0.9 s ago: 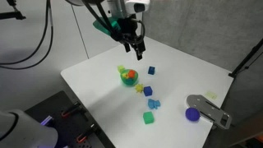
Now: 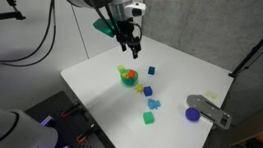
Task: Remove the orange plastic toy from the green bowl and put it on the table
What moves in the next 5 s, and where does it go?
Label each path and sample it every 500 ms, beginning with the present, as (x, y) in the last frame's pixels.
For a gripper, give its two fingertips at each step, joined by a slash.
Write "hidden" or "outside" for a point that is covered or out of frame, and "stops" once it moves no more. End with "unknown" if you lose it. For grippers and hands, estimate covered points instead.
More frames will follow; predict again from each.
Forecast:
gripper: (135, 59)/(125, 52) (135, 56)/(125, 49) (137, 58)/(127, 51) (136, 65)/(127, 59) (136, 70)/(128, 65) (135, 74)/(127, 68) (135, 76)/(128, 71) (134, 77)/(129, 73) (133, 74)/(130, 72) (133, 69)/(132, 68) (135, 71)/(129, 67)

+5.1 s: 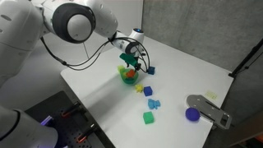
orange plastic toy: (130, 74) (130, 74) (130, 73) (130, 72) (132, 69) (139, 68) (144, 76) (144, 85) stops
gripper: (135, 72)/(128, 67) (134, 76)/(126, 71) (133, 77)/(127, 73) (133, 75)/(129, 73) (133, 70)/(130, 68) (140, 69)/(137, 67) (149, 77)/(145, 74) (153, 77)/(144, 70) (151, 66)/(141, 60) (145, 58)/(134, 52) (136, 53)/(124, 48)

